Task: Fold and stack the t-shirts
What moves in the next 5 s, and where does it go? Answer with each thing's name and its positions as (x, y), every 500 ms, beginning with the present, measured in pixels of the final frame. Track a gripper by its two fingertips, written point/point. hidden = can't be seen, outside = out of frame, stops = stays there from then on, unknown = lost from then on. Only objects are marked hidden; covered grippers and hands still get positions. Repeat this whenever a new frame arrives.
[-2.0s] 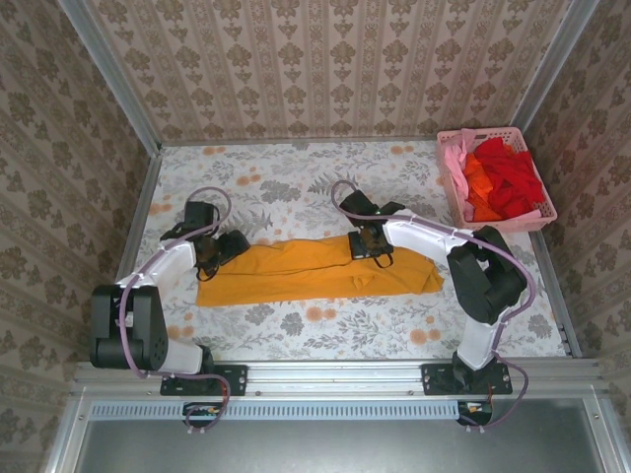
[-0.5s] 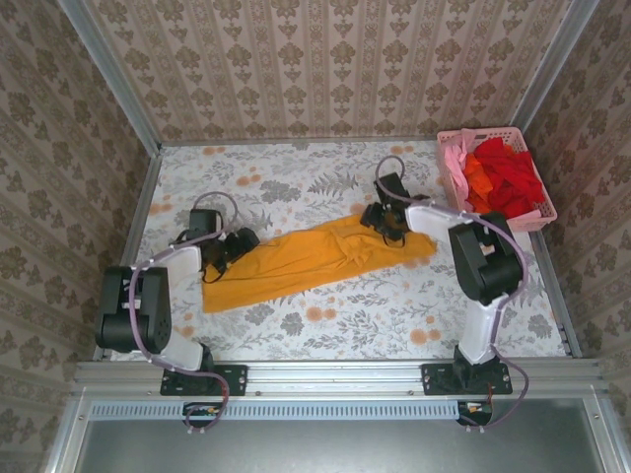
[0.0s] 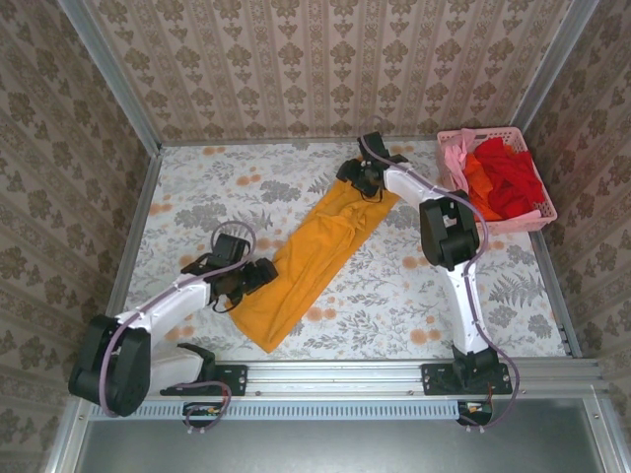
mustard-orange t-shirt: (313, 254) (313, 254) (313, 250) (313, 245) (314, 244) (314, 242) (318, 235) (322, 228) stops
robot's left gripper: (249, 290)/(271, 275) (249, 274)/(259, 270) (267, 299)/(275, 296) (288, 294)/(297, 291) (268, 256)/(288, 251) (287, 248)/(299, 242) (292, 236)/(302, 231) (264, 214)/(290, 204) (226, 215)/(256, 215) (222, 240)/(251, 257) (226, 242)/(253, 261)
robot's right gripper: (342, 177)/(358, 187) (350, 207)/(364, 214) (340, 189)/(350, 195) (320, 170)/(330, 177) (324, 179)/(344, 182) (320, 224)/(327, 225) (327, 209)/(335, 211) (321, 224)/(344, 217) (309, 299)/(317, 271) (314, 321)/(314, 301) (318, 309)/(318, 309)

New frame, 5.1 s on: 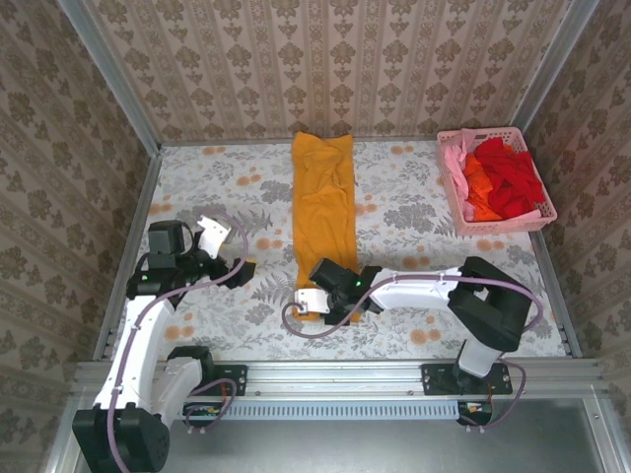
mustard-orange t-shirt: (324, 227) (328, 222) (329, 212) (327, 207) (326, 204) (326, 198) (326, 193) stops
robot's left gripper: (228, 242)/(254, 261) (244, 245)/(265, 274) (247, 245)/(266, 275) (248, 245)/(267, 275) (247, 245)/(266, 275) (247, 245)/(266, 274) (247, 244)/(266, 274) (247, 244)/(266, 274) (248, 245)/(266, 274) (247, 245)/(266, 274) (244, 241)/(265, 268)
robot's right gripper: (322, 311)/(322, 311) (342, 298)/(342, 297) (332, 240)/(332, 240) (320, 219)/(320, 218) (321, 214)/(321, 213) (322, 208)/(322, 208) (323, 200)/(323, 199) (321, 199)/(328, 180) (325, 229)/(334, 206) (321, 250)/(323, 234) (325, 238)/(325, 238)

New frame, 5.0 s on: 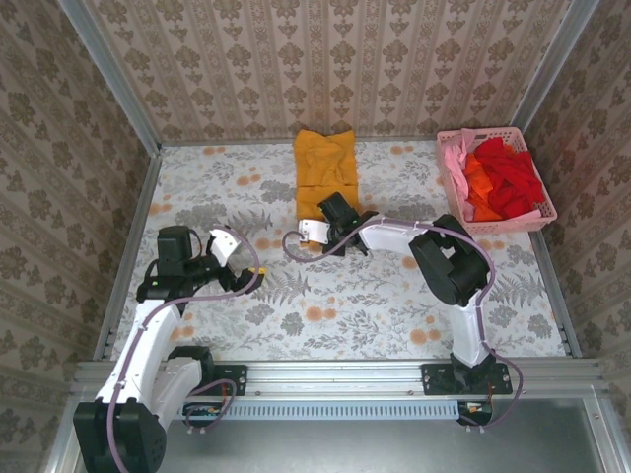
mustard-orange t-shirt: (327, 189) (333, 214) (338, 234) (341, 237) (345, 241) (347, 243) (345, 238) (343, 234) (342, 229) (339, 227) (335, 225)
robot's left gripper: (245, 242)/(265, 268) (238, 233)/(268, 239) (283, 220)/(296, 215) (304, 220)/(310, 216) (312, 224)/(312, 224) (316, 242)/(316, 242) stops
robot's right gripper: (325, 238)/(325, 238) (334, 267)/(334, 267) (341, 288)/(341, 288) (344, 287)/(344, 287) (348, 289)/(348, 289) (343, 250)/(343, 250) (339, 217)/(339, 216) (334, 204)/(334, 204) (334, 193)/(334, 193) (326, 206)/(326, 206) (319, 209)/(323, 187)

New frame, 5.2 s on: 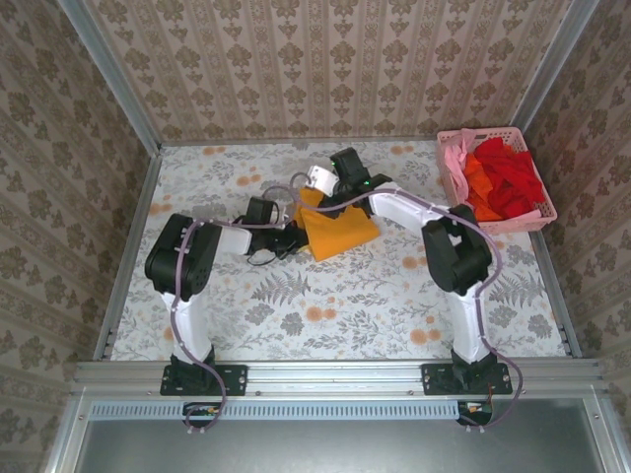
mustard-orange t-shirt: (334, 225) (332, 222) (332, 221) (330, 223) (325, 226) (316, 226) (302, 225) (302, 225) (302, 225) (252, 221) (202, 217)
robot's left gripper: (311, 244)/(311, 244) (286, 245)/(298, 237) (298, 213)/(304, 210) (305, 205)/(305, 205) (294, 225)/(294, 225) (288, 231)/(288, 231) (266, 205)/(286, 199) (313, 201)/(340, 207) (324, 229)/(329, 230) (276, 219)/(279, 220) (210, 217)/(215, 218)
robot's right gripper: (322, 204)/(333, 180) (352, 185)/(371, 182) (348, 207)/(361, 207) (352, 206)/(352, 206) (346, 205)/(346, 205) (345, 208)/(360, 207) (325, 235)/(330, 234) (366, 236)/(386, 235) (373, 245)/(394, 239) (327, 262)/(351, 239) (290, 246)/(312, 218)

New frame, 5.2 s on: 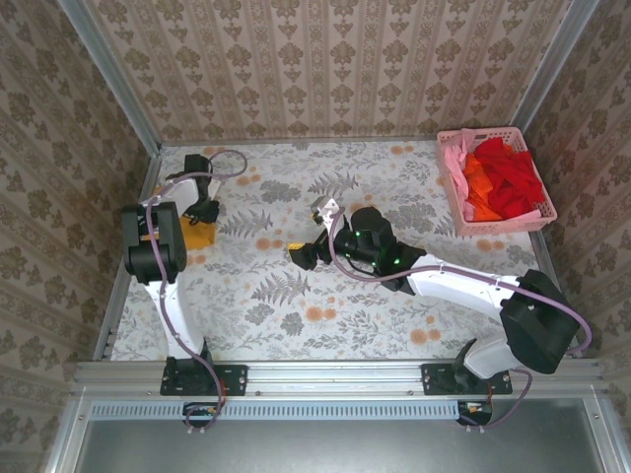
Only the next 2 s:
mustard-orange t-shirt: (182, 216) (173, 218) stops
robot's left gripper: (200, 217)/(206, 219) (188, 217)/(204, 223) (207, 199)/(241, 209) (199, 230)/(233, 233) (193, 228)/(226, 229)
robot's right gripper: (289, 244)/(311, 217) (301, 243)/(326, 218) (371, 219)/(405, 203) (422, 227)/(457, 224) (420, 220)/(453, 218)

